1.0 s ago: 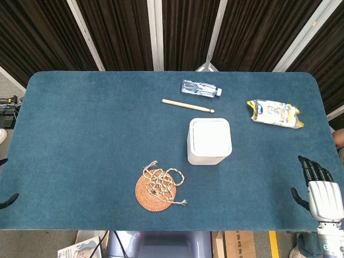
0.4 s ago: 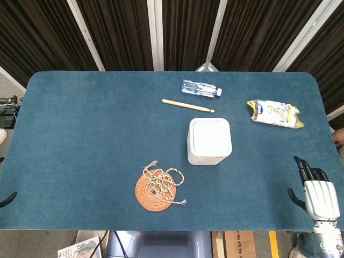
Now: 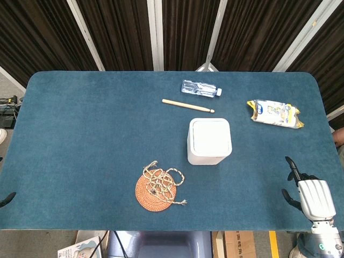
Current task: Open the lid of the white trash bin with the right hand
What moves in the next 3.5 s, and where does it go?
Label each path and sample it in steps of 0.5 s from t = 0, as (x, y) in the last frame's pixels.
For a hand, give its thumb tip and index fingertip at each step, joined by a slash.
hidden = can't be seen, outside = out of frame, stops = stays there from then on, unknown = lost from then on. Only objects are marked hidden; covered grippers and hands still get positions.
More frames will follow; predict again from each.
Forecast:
white trash bin lid: (210, 137) (210, 137) (210, 137) (210, 137) (210, 138) (212, 126) (212, 119) (212, 119)
right hand: (283, 190)/(286, 157) (267, 168)/(256, 142) (237, 164)/(223, 144) (224, 164)/(212, 149) (224, 164)/(212, 149) (247, 162)/(240, 136) (275, 176)/(274, 146) (278, 187)/(278, 159)

